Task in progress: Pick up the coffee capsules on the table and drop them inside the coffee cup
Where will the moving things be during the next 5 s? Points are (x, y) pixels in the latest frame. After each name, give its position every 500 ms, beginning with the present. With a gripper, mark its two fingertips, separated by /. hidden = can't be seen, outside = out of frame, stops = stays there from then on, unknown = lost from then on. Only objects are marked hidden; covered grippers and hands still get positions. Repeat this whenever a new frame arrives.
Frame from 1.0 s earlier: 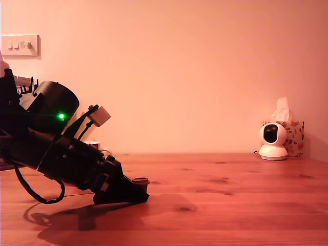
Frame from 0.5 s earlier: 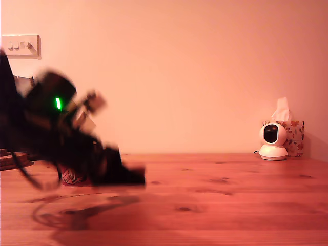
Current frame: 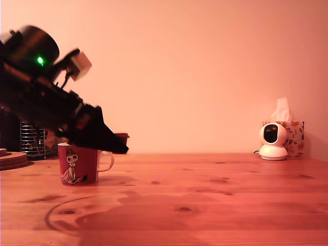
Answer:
brown coffee capsule: (120, 141) (99, 130) (78, 119) (62, 110) (62, 111) (62, 112) (68, 122) (75, 122) hidden hidden hidden
gripper: (124, 151)/(127, 151) (104, 143)/(109, 142) (81, 124)/(86, 125) (57, 114)/(64, 114) (53, 107)/(61, 106) (60, 122)/(68, 120) (69, 130)/(77, 129) (79, 129)/(86, 128) (75, 135)/(87, 133) (71, 131)/(88, 128) (66, 115)/(67, 114)

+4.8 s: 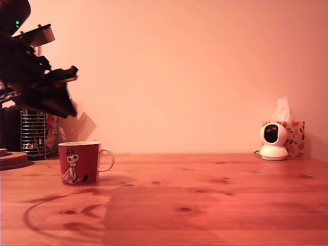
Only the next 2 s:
gripper: (68, 116)/(76, 115) (62, 94)/(63, 94) (49, 71)/(49, 71) (16, 70)/(16, 70) outside

